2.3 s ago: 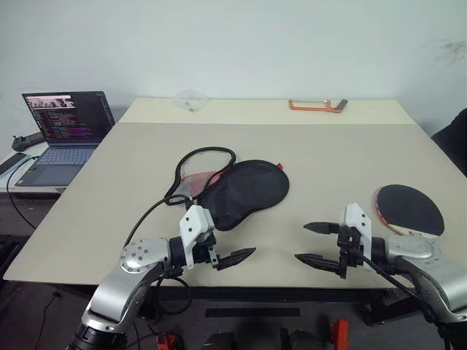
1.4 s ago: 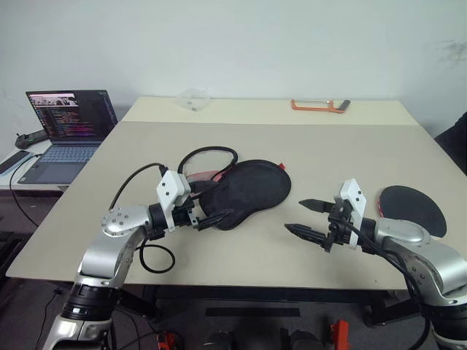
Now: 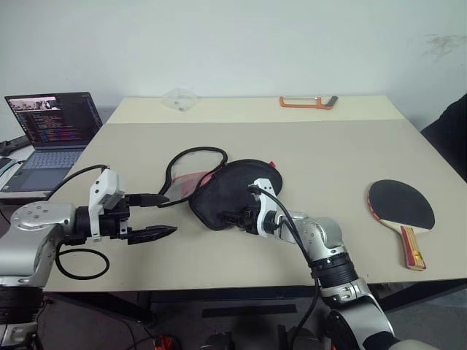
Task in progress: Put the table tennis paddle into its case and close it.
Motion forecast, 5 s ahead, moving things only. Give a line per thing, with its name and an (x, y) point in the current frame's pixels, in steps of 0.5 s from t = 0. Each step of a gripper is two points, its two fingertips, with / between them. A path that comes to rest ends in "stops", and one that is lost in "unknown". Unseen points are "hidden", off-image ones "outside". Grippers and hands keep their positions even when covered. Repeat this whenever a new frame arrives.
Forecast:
black and red paddle case: (223, 188) (237, 184) (259, 180) (270, 179) stops
table tennis paddle: (404, 216) (402, 215) (401, 214) (401, 214) (401, 214) (401, 214) (403, 215) (405, 216) (403, 215) (399, 214) (385, 206)
blue and white plush keychain: hidden hidden (233, 190) (236, 191) (239, 192) stops
left gripper: (177, 228)/(170, 199) (202, 221)/(195, 191) (217, 217)/(210, 186) (219, 217)/(214, 186) (219, 217)/(213, 186) (218, 217)/(212, 186) (225, 212)/(218, 181) (256, 208)/(250, 174) (276, 210)/(271, 175) (277, 213)/(271, 177) (261, 211)/(255, 178)
right gripper: (220, 216)/(225, 212) (254, 210)/(257, 207) (289, 201)/(292, 198) (307, 196)/(312, 191) (313, 199)/(324, 190) (319, 201)/(336, 190) (324, 188)/(346, 180) (355, 202)/(380, 194) (380, 225)/(408, 218) (379, 232)/(404, 225) (385, 226)/(398, 222)

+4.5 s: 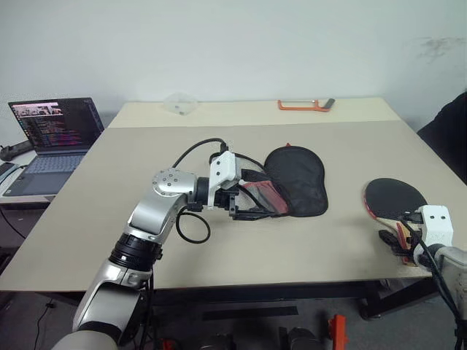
black and red paddle case: (272, 182) (272, 182) (272, 182) (272, 182) (272, 182) (272, 182) (274, 182) (284, 178) (297, 176) (302, 177) (290, 179)
table tennis paddle: (399, 214) (385, 206) (339, 148) (304, 169) (295, 174) (297, 174) (299, 174) (302, 174) stops
left gripper: (277, 213)/(271, 177) (261, 211)/(255, 178) (244, 209)/(236, 178) (244, 209)/(236, 177) (243, 207)/(235, 176) (204, 209)/(192, 184) (212, 194)/(207, 184) (240, 168)/(239, 165) (287, 142)/(285, 140) (302, 131)/(301, 128) (268, 134)/(266, 132)
right gripper: (379, 232)/(404, 225) (385, 226)/(398, 222) (339, 172)/(353, 169) (305, 187)/(317, 184) (291, 187)/(310, 181) (295, 184)/(318, 174) (293, 201)/(313, 182) (298, 207)/(315, 184) (322, 194)/(342, 174) (331, 190)/(353, 173) (320, 196)/(340, 178)

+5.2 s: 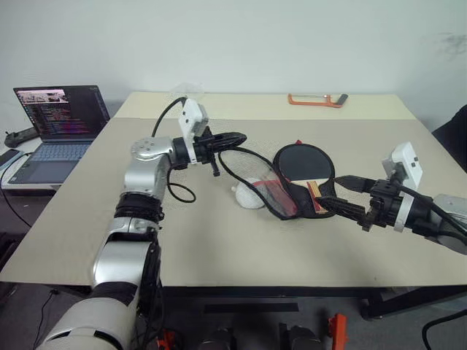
black and red paddle case: (282, 181) (279, 181) (281, 180) (307, 171) (301, 175) (299, 176) (299, 176) (295, 176) (287, 175) (276, 178) (261, 200)
table tennis paddle: (306, 174) (304, 174) (304, 174) (306, 174) (301, 174) (298, 174) (298, 173) (294, 173) (286, 173) (276, 176) (261, 198)
blue and white plush keychain: (250, 193) (250, 193) (250, 193) (254, 193) (249, 192) (247, 192) (246, 192) (243, 192) (236, 194) (231, 195) (222, 199)
left gripper: (247, 138)/(246, 136) (199, 176)/(198, 174) (240, 174)/(239, 172) (324, 147)/(323, 144) (284, 141)/(283, 138) (253, 143)/(251, 140) (244, 144)/(242, 142) (240, 155)/(239, 152) (230, 180)/(229, 178) (219, 213)/(218, 211) (226, 229)/(226, 226)
right gripper: (314, 199)/(333, 179) (305, 198)/(323, 179) (298, 198)/(316, 177) (322, 192)/(341, 171) (320, 184)/(343, 171) (313, 181)/(335, 174) (309, 182)/(331, 177) (306, 185)/(326, 181) (299, 186)/(311, 183) (285, 191)/(290, 188) (269, 218)/(275, 214)

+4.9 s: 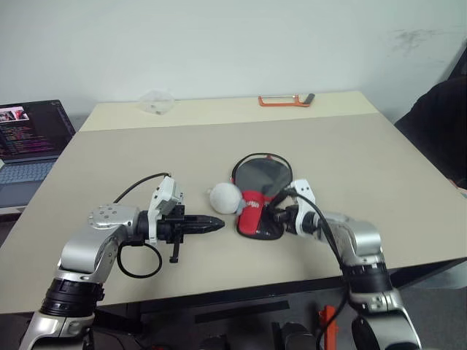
black and red paddle case: (261, 195) (259, 220) (265, 229) (269, 232) (266, 232) stops
table tennis paddle: (262, 193) (260, 216) (265, 226) (269, 227) (266, 227) stops
blue and white plush keychain: (225, 198) (210, 203) (210, 204) (211, 203) (208, 204) (209, 204) (207, 204) (207, 204) (207, 205) (209, 201) (227, 177)
left gripper: (225, 225)/(225, 222) (230, 245)/(229, 242) (232, 252)/(231, 249) (230, 253)/(229, 250) (229, 248)/(228, 245) (227, 216)/(219, 201) (201, 202)/(186, 182) (205, 211)/(192, 189) (217, 218)/(206, 195) (215, 208)/(209, 201) (229, 184)/(224, 177)
right gripper: (269, 212)/(274, 209) (271, 239)/(277, 235) (278, 248)/(284, 245) (283, 251)/(289, 247) (287, 236)/(303, 217) (254, 227)/(271, 209) (242, 231)/(260, 213) (239, 231)/(257, 213) (237, 217)/(256, 199) (249, 219)/(269, 205) (244, 223)/(264, 208)

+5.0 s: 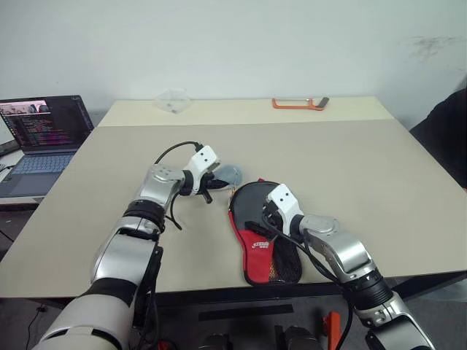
blue and white plush keychain: (227, 177) (231, 179) (215, 176) (218, 166) (241, 157) (257, 153) (269, 152) (281, 147) (298, 151) (321, 169) (320, 186)
left gripper: (229, 184)/(224, 177) (235, 183)/(231, 176) (220, 179)/(216, 173) (223, 169)/(220, 163) (245, 161)/(243, 154) (260, 156)/(259, 150) (273, 155)/(271, 149) (284, 151)/(282, 144) (300, 155)/(298, 147) (323, 172)/(321, 164) (322, 189)/(321, 182)
right gripper: (244, 223)/(264, 208) (241, 227)/(260, 212) (236, 231)/(256, 214) (236, 234)/(256, 217) (234, 239)/(254, 222) (233, 245)/(253, 229) (231, 248)/(251, 231) (228, 250)/(249, 233) stops

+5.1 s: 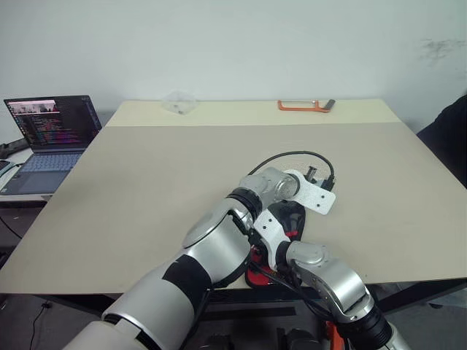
blue and white plush keychain: (319, 190) (336, 184) (335, 178) (332, 173) (331, 171) (326, 171) (324, 171) (321, 171) (320, 172) (326, 176) (331, 182)
left gripper: (321, 192)/(320, 185) (332, 196)/(328, 170) (306, 185)/(297, 162) (273, 171)/(257, 152) (263, 180)/(249, 158) (275, 192)/(265, 168) (280, 204)/(273, 178) (282, 212)/(274, 187) (283, 218)/(275, 192) (283, 224)/(276, 199) (281, 232)/(276, 206)
right gripper: (228, 252)/(247, 234) (226, 252)/(246, 235) (230, 241)/(250, 224) (236, 228)/(255, 211) (255, 209)/(274, 191) (308, 170)/(334, 163) (327, 154)/(351, 150) (319, 161)/(335, 158) (316, 166)/(326, 163) (321, 172)/(330, 168) (326, 178)/(334, 173)

